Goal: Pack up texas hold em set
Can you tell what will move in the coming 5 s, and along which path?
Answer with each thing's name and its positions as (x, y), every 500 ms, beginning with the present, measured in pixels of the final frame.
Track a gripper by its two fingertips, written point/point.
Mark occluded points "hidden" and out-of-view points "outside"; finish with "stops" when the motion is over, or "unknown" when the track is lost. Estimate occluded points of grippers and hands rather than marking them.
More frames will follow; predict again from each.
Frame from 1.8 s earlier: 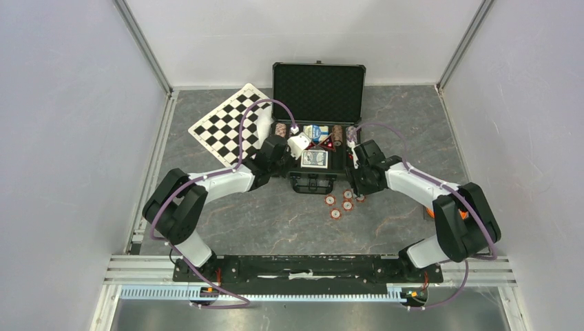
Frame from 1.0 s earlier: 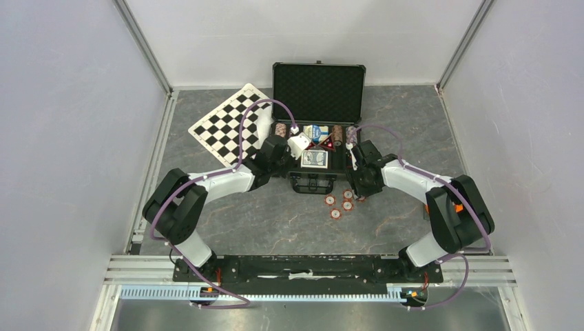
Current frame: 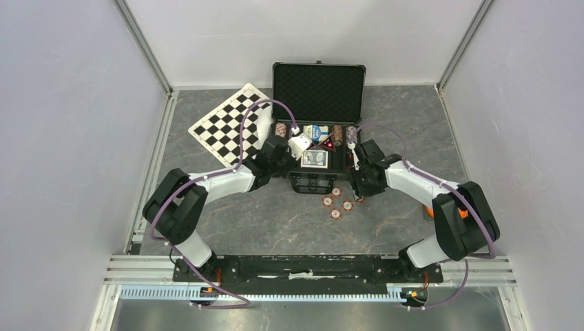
red and white poker chip: (360, 198) (360, 198) (359, 196) (349, 185) (318, 178) (275, 203) (255, 215) stops
robot's right gripper: (356, 198)/(368, 194) (353, 198)/(364, 194) (355, 198)/(364, 195) (347, 181)/(355, 178) (319, 166)/(326, 164) (319, 178)/(332, 174) (347, 182)/(371, 174) (347, 194)/(370, 185) (344, 209)/(362, 201) (339, 209)/(356, 202) (341, 204)/(354, 200)

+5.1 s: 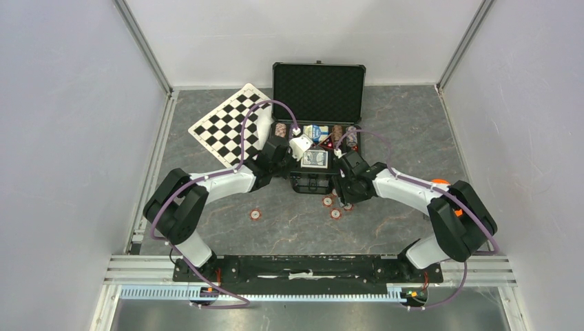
red and white poker chip: (348, 206) (348, 206) (339, 203) (302, 202) (299, 202) (299, 202) (299, 202) (299, 202) (299, 202) hidden hidden
red and white poker chip: (336, 214) (336, 214) (336, 214) (336, 214) (335, 215) (332, 218) (325, 218) (317, 219) stops
robot's right gripper: (341, 204)/(354, 200) (343, 206)/(353, 203) (345, 204)/(354, 202) (330, 186)/(338, 183) (324, 204)/(342, 196) (331, 221)/(350, 213) (330, 217)/(343, 211) (331, 213)/(337, 210) (320, 212)/(337, 204) (303, 219)/(320, 210) (304, 220)/(318, 213)

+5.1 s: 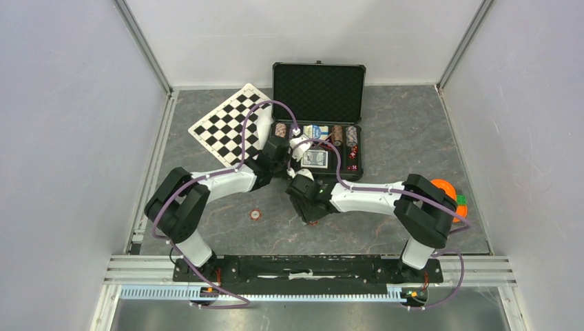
red and white poker chip: (313, 220) hidden (325, 222) (318, 225) (316, 226) (316, 226) (315, 227) (318, 225) stops
robot's right gripper: (305, 220)/(318, 214) (317, 220)/(325, 216) (332, 214)/(340, 210) (318, 213)/(337, 204) (310, 229)/(326, 220) (307, 229)/(320, 221) (309, 229)/(320, 223) (317, 225)/(325, 220) (316, 220)/(333, 211) (315, 228)/(329, 220) (316, 227)/(328, 221)

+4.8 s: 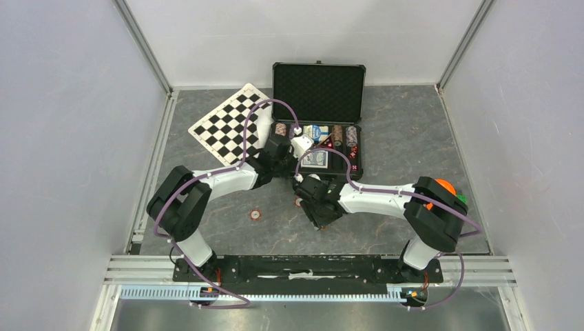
red and white poker chip: (321, 224) (321, 224) (321, 224) hidden (402, 159) hidden hidden (402, 159) stops
robot's right gripper: (317, 227)/(328, 221) (315, 227)/(327, 220) (317, 225)/(325, 220) (318, 218)/(325, 212) (322, 207)/(334, 200) (376, 165)/(402, 168) (385, 158)/(406, 164) (394, 150)/(412, 159) (396, 154)/(410, 161) stops

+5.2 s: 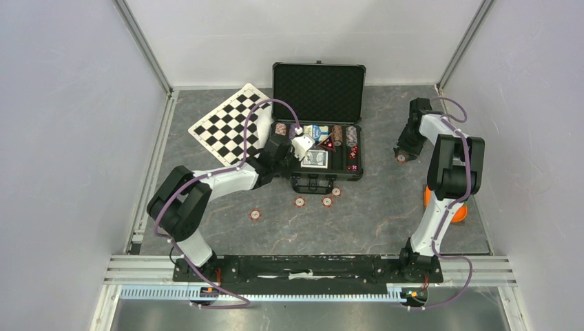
red and white poker chip: (401, 158) (400, 168) (396, 173) (373, 166) (374, 166) stops
robot's right gripper: (399, 156)/(407, 160) (398, 166)/(406, 170) (393, 171)/(402, 174) (379, 173)/(394, 177) (371, 163)/(390, 169) (368, 159)/(384, 164) (368, 164)/(384, 168) (369, 165)/(381, 168) (371, 164)/(382, 167) (372, 164)/(381, 167) (376, 166)/(385, 169)

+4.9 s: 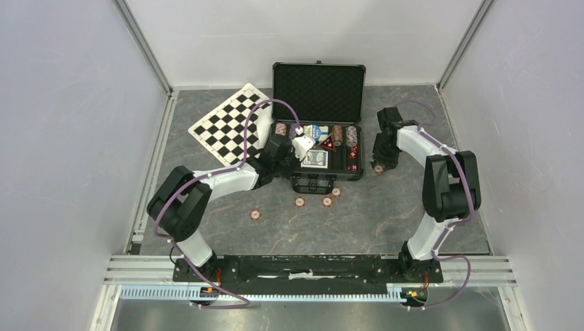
red and white poker chip: (379, 169) (364, 166) (327, 167) (321, 205) (324, 216) (325, 218) (325, 218) (325, 218) (326, 218) (311, 220) (301, 222)
robot's right gripper: (376, 166)/(385, 169) (372, 164)/(380, 166) (335, 156)/(343, 157) (320, 155)/(329, 157) (326, 197)/(346, 193) (317, 217)/(335, 212) (316, 222)/(332, 216) (317, 218)/(332, 213) (320, 216)/(330, 213) (320, 214)/(330, 211) (317, 213)/(334, 208)

